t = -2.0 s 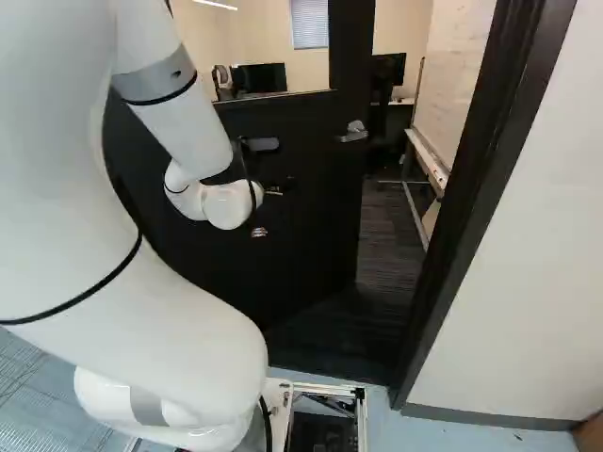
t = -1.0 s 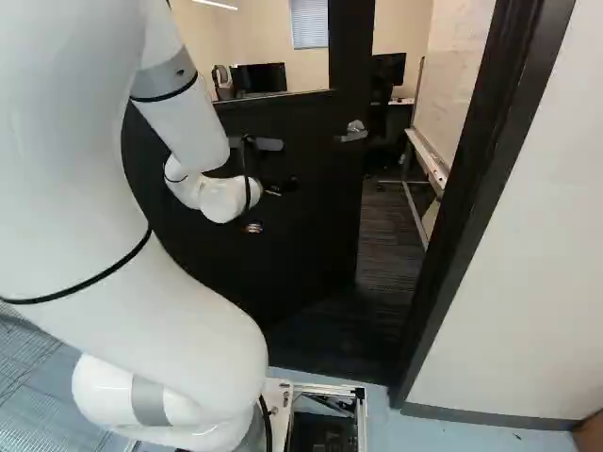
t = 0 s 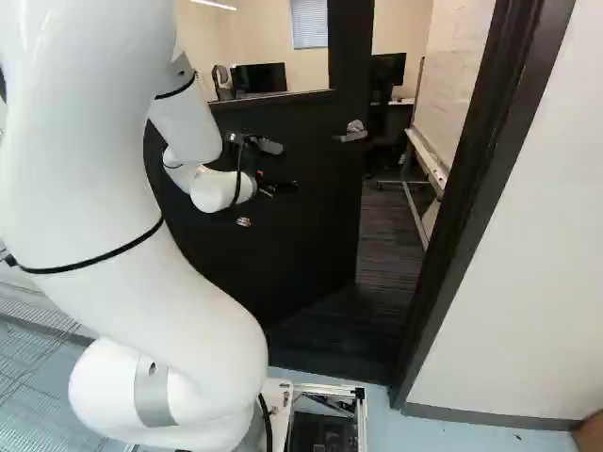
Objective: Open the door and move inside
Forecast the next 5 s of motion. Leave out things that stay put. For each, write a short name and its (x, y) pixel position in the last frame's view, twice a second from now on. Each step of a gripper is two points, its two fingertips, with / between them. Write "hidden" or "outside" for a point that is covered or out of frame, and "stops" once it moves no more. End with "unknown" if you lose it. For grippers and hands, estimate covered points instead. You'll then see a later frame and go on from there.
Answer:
dark door with window: (254, 174) (250, 173) (245, 172) (240, 171) (234, 170) (227, 169) (219, 168) (210, 168) (201, 167) (193, 167) (189, 167)
black robot gripper: (294, 182)/(298, 186) (288, 179)/(292, 183) (281, 176)/(285, 180) (274, 173)/(278, 177) (266, 170)/(270, 175) (257, 168)/(261, 173) (249, 166)/(254, 170) (241, 163)/(246, 168) (236, 161)/(240, 166) stops

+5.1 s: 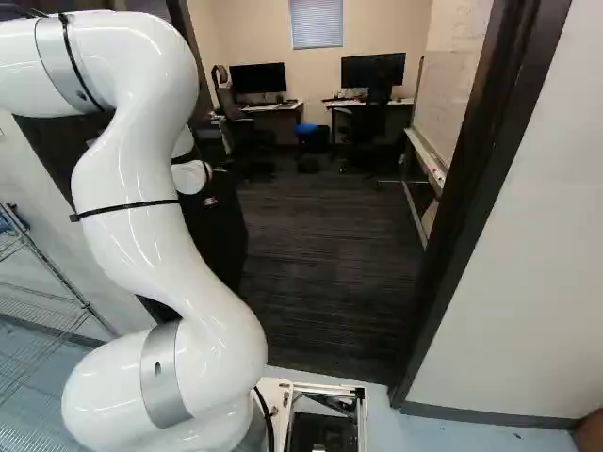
black robot gripper: (235, 161)/(239, 166) (235, 161)/(239, 166) (241, 161)/(245, 166) (248, 162)/(253, 166) (255, 162)/(260, 167) (263, 163)/(268, 168) (268, 164)/(273, 168) (274, 165)/(279, 170) (279, 167)/(284, 172) (285, 169)/(290, 174) (291, 171)/(296, 176)

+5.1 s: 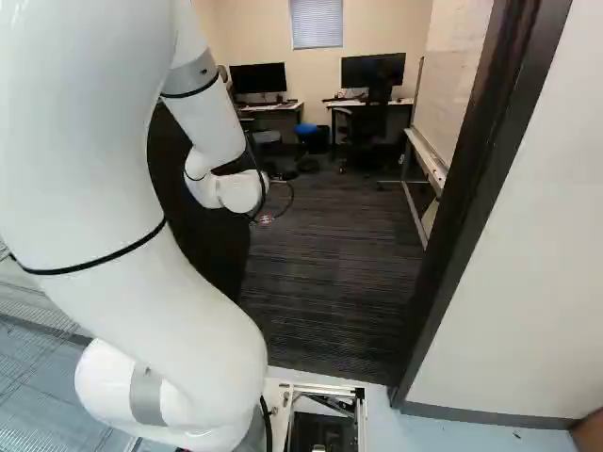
dark door with window: (191, 167) (191, 167) (191, 167) (191, 167) (191, 167) (189, 168) (177, 177) (159, 188) (137, 200) (117, 211) (106, 220)
black robot gripper: (292, 171)/(297, 176) (294, 175)/(299, 180) (297, 186)/(302, 192) (299, 201)/(306, 208) (301, 211)/(307, 217) stops

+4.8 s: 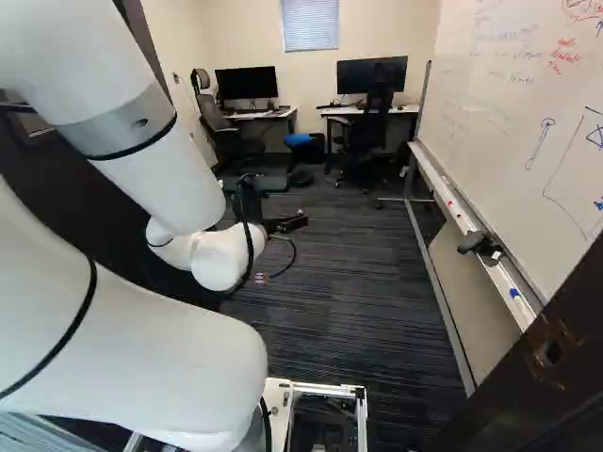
dark door with window: (109, 217) (102, 225) (95, 236) (87, 252) (80, 274) (73, 299) (66, 324) (60, 347) (57, 365) (54, 384) (46, 403)

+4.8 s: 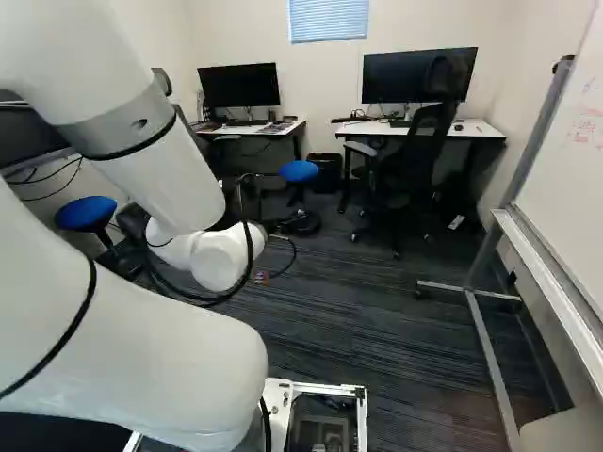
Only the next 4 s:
dark door with window: (52, 395) (38, 415) (24, 435) hidden hidden hidden hidden hidden hidden

